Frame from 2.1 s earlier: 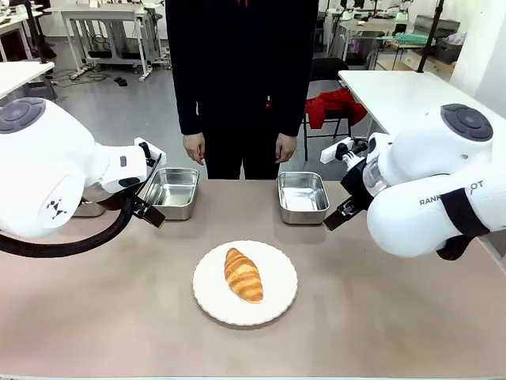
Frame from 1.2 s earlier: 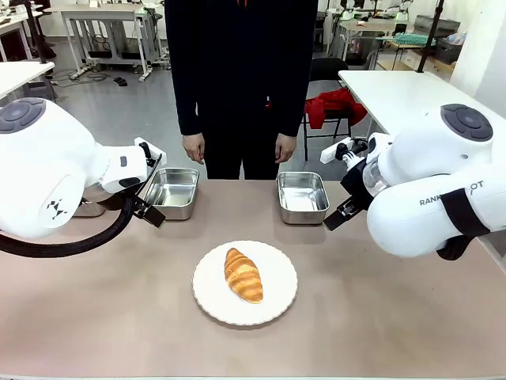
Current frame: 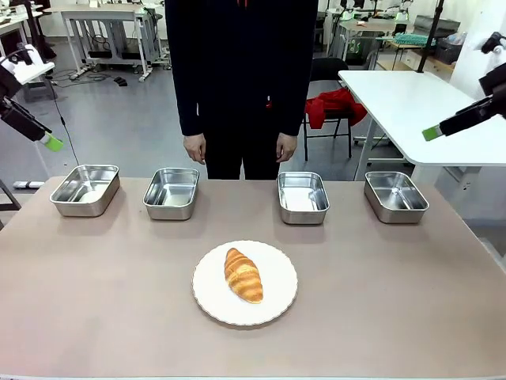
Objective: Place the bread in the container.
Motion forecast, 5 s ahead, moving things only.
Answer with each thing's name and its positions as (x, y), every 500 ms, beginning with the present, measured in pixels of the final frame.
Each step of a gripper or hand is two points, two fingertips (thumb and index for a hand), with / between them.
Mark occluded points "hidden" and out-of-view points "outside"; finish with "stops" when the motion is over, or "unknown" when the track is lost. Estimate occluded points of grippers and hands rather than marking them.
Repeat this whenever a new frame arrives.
robot's left gripper: (60, 149)/(52, 135) (68, 150)/(58, 137) (16, 127)/(10, 117) outside outside outside outside stops
robot's right gripper: (444, 126)/(422, 136) (441, 124)/(418, 135) (503, 114)/(488, 128) outside outside outside outside stops

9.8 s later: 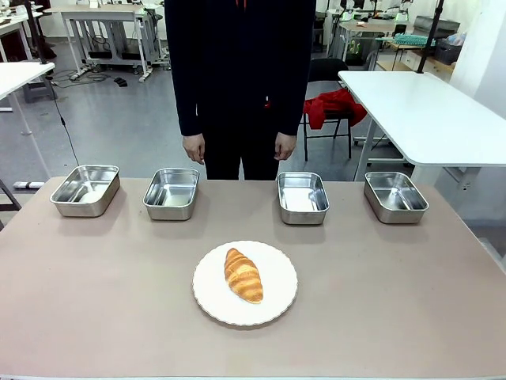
hand on the left: (202, 158)/(202, 164) (203, 158)/(203, 165) (204, 158)/(204, 164) (204, 157)/(204, 163) (205, 157)/(205, 163) (205, 157)/(205, 163) (205, 158)/(205, 164) (204, 158)/(204, 165) (150, 156)/(142, 166) (118, 155)/(103, 164) (118, 158)/(101, 165)

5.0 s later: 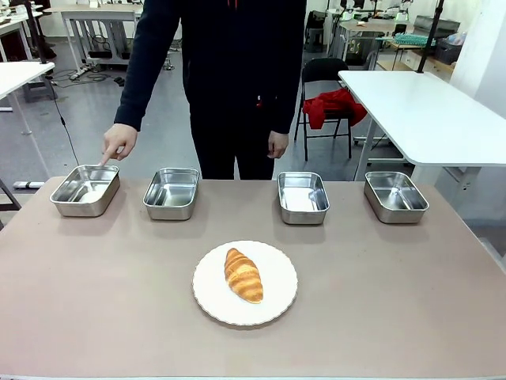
hand on the right: (270, 152)/(269, 157) (259, 154)/(259, 159) (256, 157)/(257, 162) (265, 156)/(264, 162) (276, 155)/(275, 160) stops
robot's left gripper: outside outside outside outside (91, 97)/(73, 95) (184, 183)/(155, 183) (196, 199)/(166, 198) (202, 201)/(169, 201) (242, 215)/(203, 223) (261, 238)/(222, 252) (259, 252)/(221, 266)

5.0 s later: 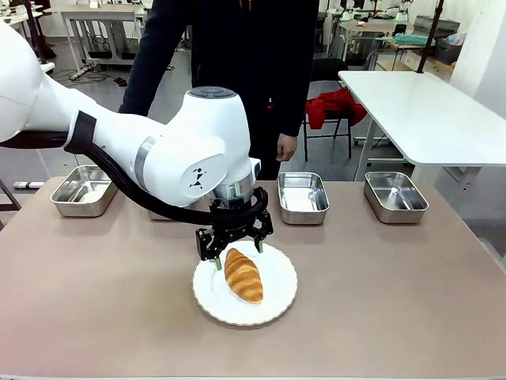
croissant: (244, 275) (244, 275) (244, 275) (243, 276) (243, 276) (239, 254) (176, 187) (140, 146) (111, 151) (82, 156) (68, 169)
robot's left gripper: (259, 252)/(221, 266) (261, 264)/(224, 278) (260, 271)/(222, 284) (251, 278)/(228, 285) (249, 278)/(233, 282) (245, 257)/(230, 262) (183, 185)/(167, 187) (154, 151)/(140, 153) (156, 150)/(141, 152) (103, 157)/(90, 159) (78, 176)/(67, 176)

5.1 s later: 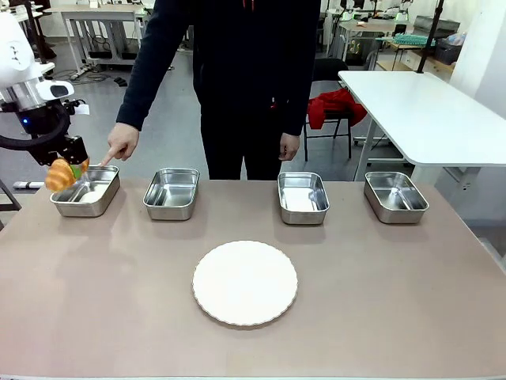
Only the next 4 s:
croissant: (66, 173) (72, 174) (78, 175) (88, 184) (90, 190) stops
hand on the left: (123, 159)/(101, 165) (123, 159)/(101, 165) (123, 159)/(101, 165) (123, 159)/(101, 165) (123, 159)/(101, 165) (123, 160)/(99, 164) (165, 160)/(158, 170) (198, 152)/(194, 155) (200, 154)/(196, 157)
robot's left gripper: (78, 178)/(67, 178) (84, 178)/(73, 178) (91, 177)/(72, 176) (99, 173)/(76, 173) (99, 171)/(73, 171) (99, 172)/(73, 172) (99, 163)/(72, 162) (95, 158)/(63, 156) (70, 189)/(31, 187)

